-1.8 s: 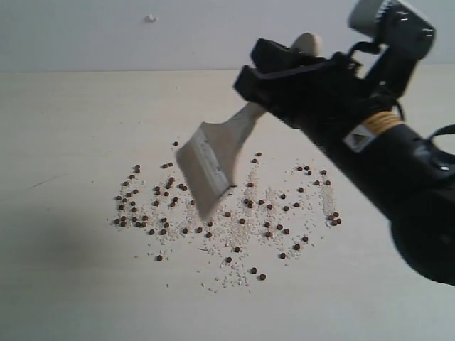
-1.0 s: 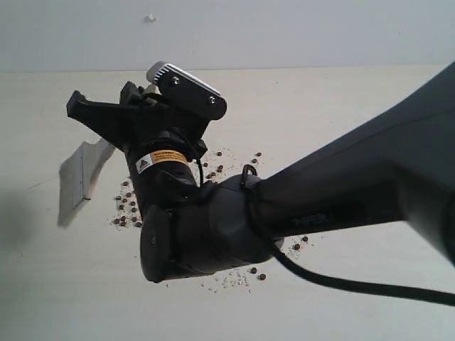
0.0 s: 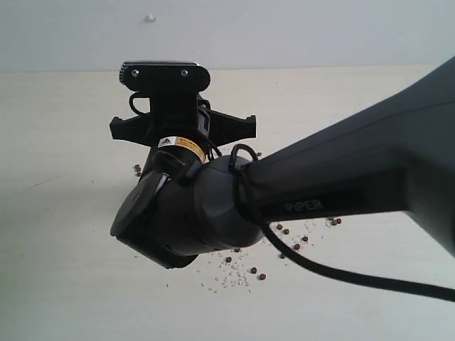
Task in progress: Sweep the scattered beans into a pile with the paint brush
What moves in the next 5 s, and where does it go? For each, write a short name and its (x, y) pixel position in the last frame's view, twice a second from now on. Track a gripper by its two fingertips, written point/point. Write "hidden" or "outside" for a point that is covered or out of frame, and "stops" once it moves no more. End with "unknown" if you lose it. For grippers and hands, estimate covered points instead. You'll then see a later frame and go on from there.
wide paint brush with wooden handle: (171, 174) (157, 147) (143, 120) (145, 108) (171, 119) (196, 130) (198, 114) (156, 61) (159, 90) (194, 104) (257, 103)
brown beans mixed with white grains: (236, 211) (236, 211) (236, 211) (237, 211) (241, 213) (245, 214) (247, 215) stops
robot's right gripper: (189, 98)/(197, 98) (171, 65)/(179, 66) (155, 35)/(164, 36) (163, 51)/(169, 54) (169, 78)/(175, 80) (211, 69)/(217, 70) (218, 48)/(225, 49) outside (179, 37)/(183, 41) (222, 46)/(227, 48) (257, 37)/(263, 37)

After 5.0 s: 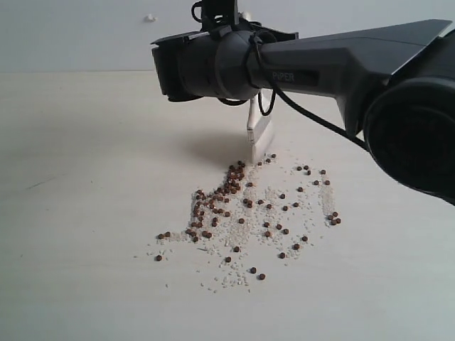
wide paint brush with wooden handle: (257, 103) (195, 75) (156, 181) (148, 245) (212, 222) (242, 203) (213, 161) (208, 186) (238, 178) (279, 146) (300, 217)
brown beans mixed with white grains: (248, 216) (248, 216) (248, 216) (249, 216) (256, 215) (264, 212) (264, 212) (265, 212) (272, 211) stops
robot's right gripper: (257, 37)/(263, 37) outside (166, 80)/(175, 81) (146, 158)/(153, 158) (211, 138)/(219, 137) (236, 119)/(244, 118) (221, 78)/(229, 79) (214, 107)/(221, 107) (238, 95)/(246, 94) (265, 63)/(274, 62) (275, 141)/(283, 134)

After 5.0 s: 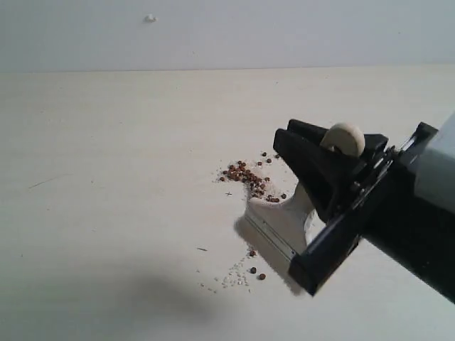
wide paint brush with wooden handle: (300, 217) (264, 288) (227, 319) (236, 298) (262, 267) (296, 230) (358, 180) (397, 154) (355, 164) (316, 165) (358, 140)
robot's right gripper: (275, 141)/(283, 134) (204, 275)/(209, 258) (177, 275)/(182, 261) (179, 274)/(184, 262) (231, 208)/(237, 200) (244, 182)/(251, 175) (363, 114)/(373, 112) (433, 54)/(443, 53) (342, 93)/(349, 92) (302, 99)/(308, 98) (335, 49)/(343, 48)

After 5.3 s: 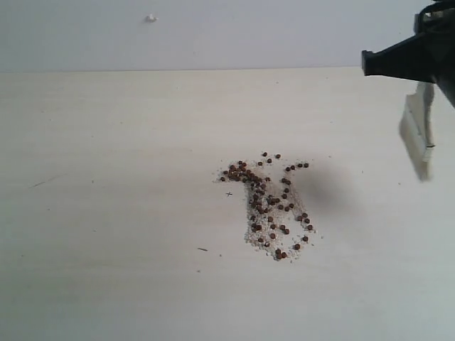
wide paint brush with wooden handle: (423, 108) (419, 149) (336, 129) (300, 131) (299, 116) (293, 87) (274, 80) (264, 70) (272, 68) (262, 80) (248, 99)
robot's right gripper: (420, 21)/(430, 19) (421, 75)/(428, 75) (326, 64)/(332, 63) (288, 75)/(293, 74) (294, 41)/(299, 40) (260, 24)/(264, 21) (247, 33)/(249, 30) outside outside/(261, 0) (281, 18)/(286, 20) (261, 28)/(268, 30)

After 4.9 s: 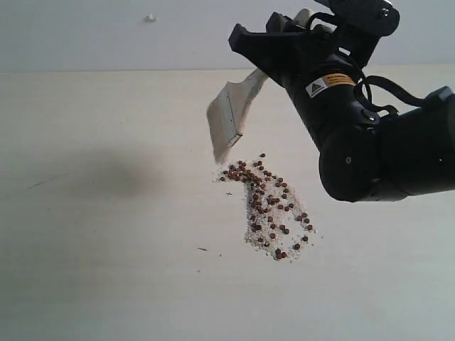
wide paint brush with wooden handle: (247, 94) (254, 119) (257, 134) (259, 147) (267, 142) (305, 100) (349, 120) (398, 179) (382, 186) (356, 184) (343, 187)
robot's right gripper: (270, 20)/(277, 23) (291, 68)/(296, 72) (267, 79)/(273, 83) (295, 96)/(301, 100) (298, 83)/(304, 86) outside/(331, 0) (367, 3)/(374, 3) (436, 92)/(444, 94) (415, 108)/(422, 110) (374, 112)/(380, 114) (365, 116)/(370, 119)

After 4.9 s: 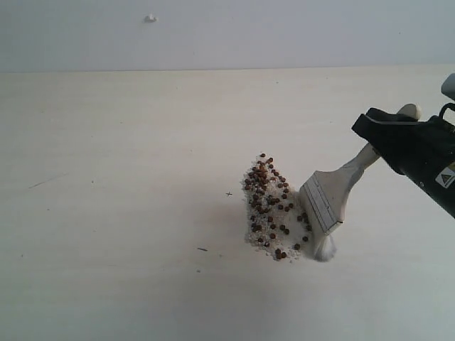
wide paint brush with wooden handle: (346, 186) (335, 190) (332, 168) (329, 146) (327, 149) (325, 188) (287, 213) (272, 202) (262, 165) (263, 137) (264, 115)
brown beans mixed with white grains: (274, 208) (269, 208) (269, 208) (269, 208) (269, 208) (269, 208) (269, 207) (268, 200) (267, 190) stops
robot's right gripper: (367, 116)/(372, 118) (363, 120)/(368, 124) (375, 92)/(381, 94) (327, 70)/(333, 70) (311, 45)/(314, 43) (290, 118)/(291, 116) (242, 161)/(243, 156) (231, 141)/(232, 137) (226, 119)/(227, 116) (229, 104)/(229, 101) (230, 50)/(231, 46)

